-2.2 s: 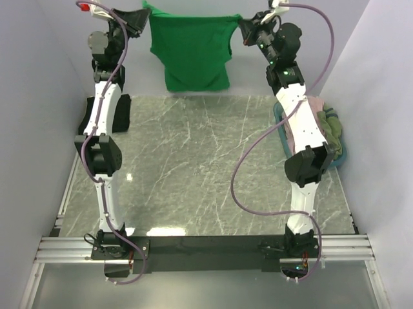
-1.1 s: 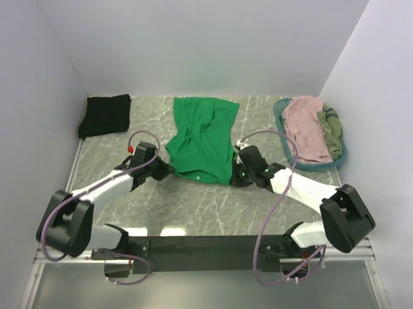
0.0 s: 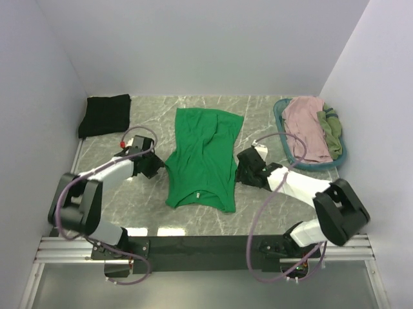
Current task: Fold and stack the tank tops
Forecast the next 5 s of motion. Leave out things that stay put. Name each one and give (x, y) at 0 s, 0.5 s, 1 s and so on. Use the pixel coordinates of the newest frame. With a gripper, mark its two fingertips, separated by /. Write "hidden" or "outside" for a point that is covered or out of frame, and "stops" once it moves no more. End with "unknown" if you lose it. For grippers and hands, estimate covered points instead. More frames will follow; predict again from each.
green tank top: (204, 158) (204, 158) (204, 158) (202, 164) (189, 169) (185, 171) (185, 171) (185, 171) (185, 171) (185, 171) (190, 165)
robot's left gripper: (157, 172)/(163, 166) (163, 160)/(167, 155) (166, 162)/(167, 161) (155, 166)/(155, 166) (138, 164)/(138, 163) (147, 151)/(155, 145) (169, 204)/(178, 201) (172, 220)/(184, 216) (171, 225)/(184, 222) (174, 226)/(181, 224) (173, 215)/(173, 215)
robot's right gripper: (238, 178)/(249, 180) (233, 168)/(243, 170) (239, 172)/(239, 172) (245, 180)/(245, 180) (222, 195)/(231, 199) (235, 149)/(244, 153) (237, 147)/(245, 147) (234, 142)/(241, 141) (235, 146)/(240, 144) (238, 145)/(238, 145) (247, 138)/(247, 138)

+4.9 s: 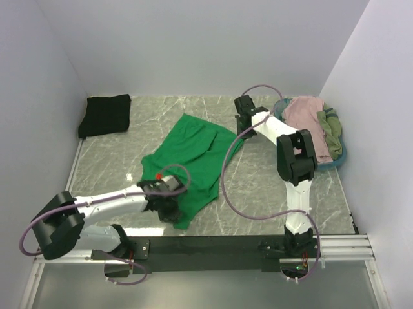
green tank top: (189, 167) (193, 158) (194, 154) (190, 158) (187, 162) (187, 162) (187, 162) (187, 164) (184, 175) stops
robot's left gripper: (177, 221)/(177, 221) (151, 169)/(151, 169) (142, 164)/(142, 164) (127, 188)/(127, 188) (125, 189)/(133, 182) (171, 194)/(181, 191) (178, 194)/(189, 190) (182, 193)/(182, 193) (170, 218)/(171, 218) (188, 185)/(199, 183) (227, 184)/(236, 182)
robot's right gripper: (245, 138)/(245, 138) (257, 151)/(257, 151) (251, 177)/(251, 177) (255, 175)/(255, 175) (253, 172)/(259, 174) (252, 170)/(259, 171) (251, 178)/(257, 179) (253, 178)/(253, 178) (246, 197)/(249, 197) (237, 148)/(245, 150) (227, 148)/(233, 150)

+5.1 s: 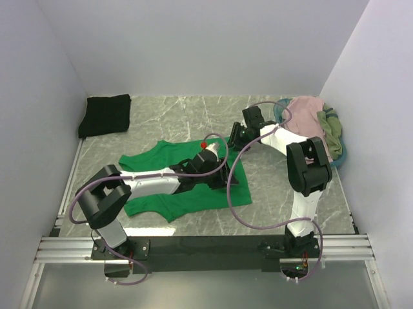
green tank top: (184, 177) (184, 177) (184, 177) (189, 173) (192, 172) (193, 171) (195, 169) stops
robot's left gripper: (229, 185)/(238, 182) (231, 192)/(239, 190) (222, 196)/(230, 193) (222, 199)/(230, 196) (221, 203)/(230, 200) (178, 134)/(186, 128) (148, 152)/(154, 146) (146, 150)/(151, 145) (146, 149)/(151, 143) stops
robot's right gripper: (226, 147)/(233, 150) (226, 148)/(232, 150) (230, 145)/(230, 145) (233, 126)/(233, 126) (237, 125)/(237, 125) (240, 126)/(240, 126) (238, 122)/(242, 123) (250, 134)/(257, 136) (238, 161)/(245, 162) (242, 162)/(242, 162) (250, 163)/(250, 163)

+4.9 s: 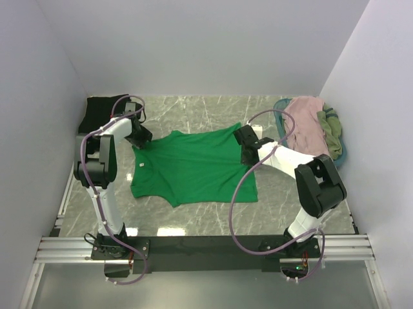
robot's left gripper: (144, 148)/(149, 142) (145, 143)/(153, 134) (157, 148)/(166, 141) (174, 177)/(184, 172) (179, 191)/(188, 187) (176, 196)/(185, 192) (175, 199)/(184, 195) (175, 172)/(185, 168) (172, 124)/(180, 121) (173, 127)/(180, 125) (173, 132)/(181, 130)
robot's right gripper: (250, 162)/(250, 162) (247, 164)/(256, 165) (250, 186)/(258, 188) (250, 184)/(255, 186) (249, 188)/(255, 190) (252, 187)/(252, 187) (254, 195)/(254, 195) (246, 155)/(256, 158) (238, 122)/(246, 124) (238, 125)/(245, 127) (240, 127)/(244, 127)

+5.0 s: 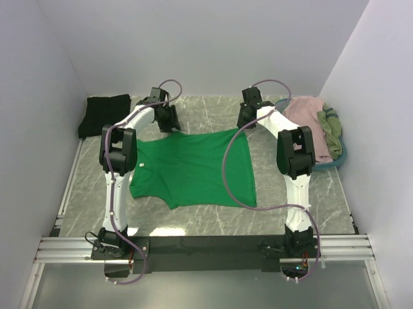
green tank top: (194, 168) (194, 168) (194, 164) (192, 160) stops
robot's left gripper: (173, 132)/(181, 130) (178, 131)/(178, 131) (169, 126)/(169, 126) (169, 120)/(169, 120) (169, 120)/(169, 120) (168, 120)/(168, 120) (168, 120)/(168, 120) (167, 120)/(167, 120) (166, 121)/(172, 117) (161, 104)/(166, 101) (170, 165)/(171, 164)
robot's right gripper: (240, 127)/(244, 127) (242, 129)/(242, 129) (248, 125)/(248, 125) (247, 120)/(253, 122) (242, 148)/(247, 149) (243, 157)/(246, 158) (245, 158)/(245, 158) (248, 161)/(248, 161) (249, 161)/(253, 162) (236, 120)/(243, 122) (229, 129)/(232, 130)

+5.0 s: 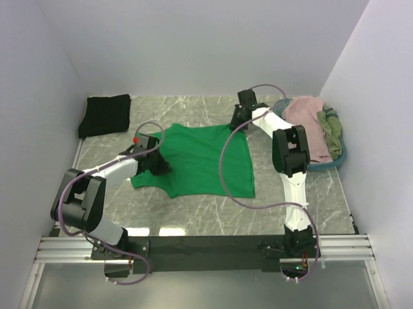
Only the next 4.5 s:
robot's left gripper: (170, 170)/(172, 169) (169, 179)/(173, 175) (164, 161)/(174, 154) (164, 194)/(170, 190) (167, 204)/(175, 199) (168, 199)/(174, 195) (172, 196)/(175, 194) (170, 199)/(170, 199) (169, 196)/(169, 196) (169, 179)/(169, 179)
robot's right gripper: (231, 128)/(233, 129) (241, 127)/(244, 128) (249, 121)/(256, 124) (247, 176)/(255, 178) (250, 194)/(258, 196) (249, 196)/(256, 199) (253, 190)/(253, 190) (257, 192)/(257, 192) (256, 188)/(256, 188) (250, 172)/(250, 172)

